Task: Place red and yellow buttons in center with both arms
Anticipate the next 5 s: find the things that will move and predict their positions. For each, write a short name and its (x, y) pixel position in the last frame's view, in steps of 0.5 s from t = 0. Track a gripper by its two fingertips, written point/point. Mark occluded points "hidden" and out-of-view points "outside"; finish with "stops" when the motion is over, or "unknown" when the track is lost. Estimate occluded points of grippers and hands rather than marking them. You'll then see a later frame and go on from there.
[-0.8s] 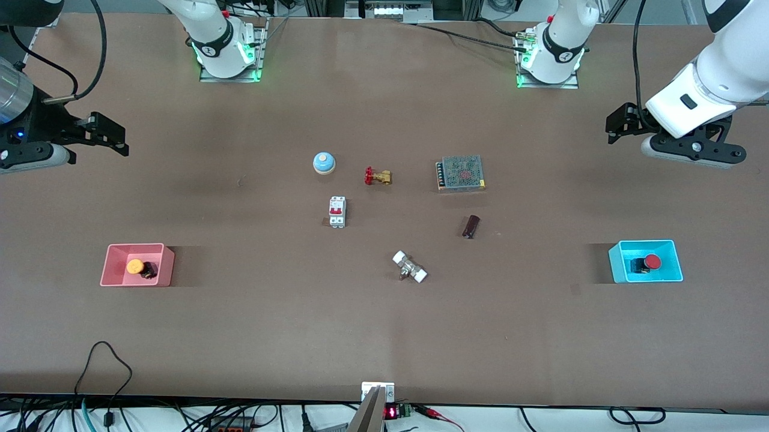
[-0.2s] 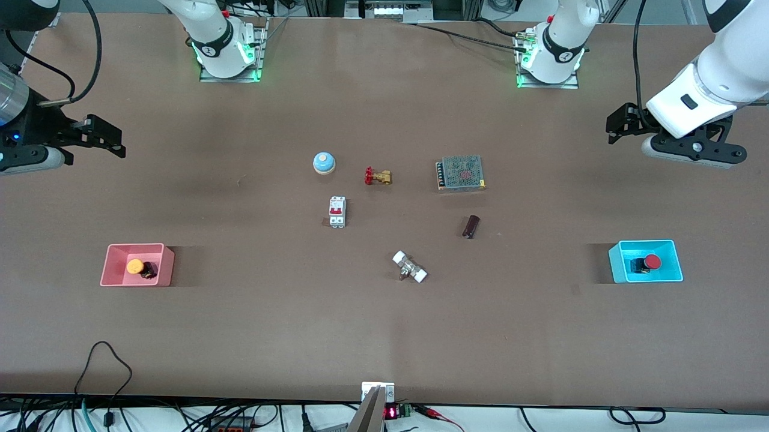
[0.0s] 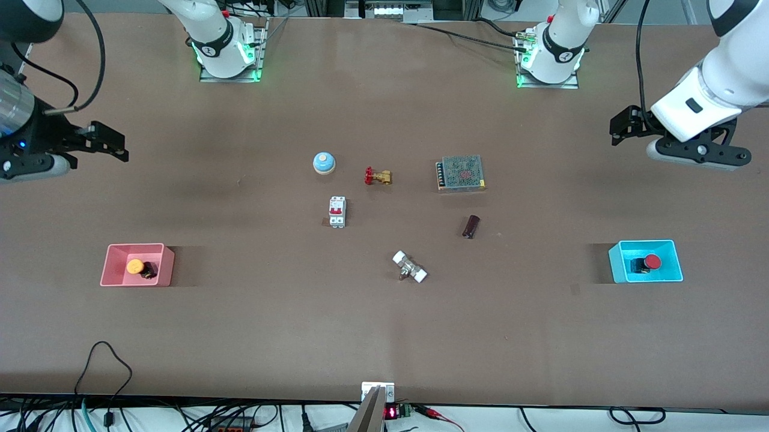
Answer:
yellow push button: (141, 268) (141, 268) (141, 268) (141, 268) (141, 268) (141, 268) (141, 268) (141, 268) (140, 268) (138, 269) (131, 251)
red push button: (648, 263) (648, 263) (648, 263) (648, 263) (648, 263) (648, 263) (648, 263) (653, 264) (644, 257) (604, 236) (553, 221)
robot's left gripper: (615, 142)/(664, 150) (629, 175)/(674, 178) (668, 241)/(709, 239) (659, 272)/(697, 273) (642, 268)/(676, 269) (636, 265)/(668, 266) (631, 261)/(656, 262) (640, 265)/(653, 266) (658, 259)/(673, 259) (618, 231)/(632, 231) (536, 218)/(549, 216)
robot's right gripper: (78, 165)/(125, 159) (79, 201)/(122, 198) (88, 229)/(129, 227) (106, 251)/(142, 251) (113, 264)/(148, 261) (111, 267)/(146, 262) (113, 271)/(148, 266) (117, 272)/(151, 267) (124, 273)/(150, 269) (131, 272)/(145, 270) (121, 267)/(135, 265)

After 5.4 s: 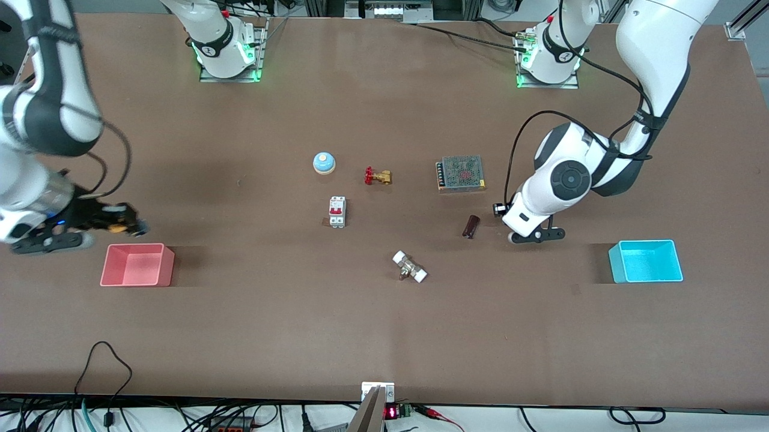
yellow push button: (123, 226) (217, 218) (249, 223) (257, 226) stops
robot's left gripper: (503, 214)/(515, 212) (497, 214)/(509, 213) (492, 217)/(521, 215) (537, 211)/(575, 215) (590, 193)/(637, 200) (600, 188)/(645, 196) (619, 167)/(667, 173) (622, 165)/(671, 171) (617, 163)/(666, 170) stops
robot's right gripper: (121, 229)/(137, 227) (217, 221)/(231, 219) (243, 227)/(256, 225) (251, 232)/(264, 230) (249, 232)/(266, 230) (240, 240)/(267, 236) (168, 227)/(206, 227) (104, 155)/(148, 157) (80, 141)/(125, 145) (83, 147)/(128, 151) (80, 147)/(126, 151)

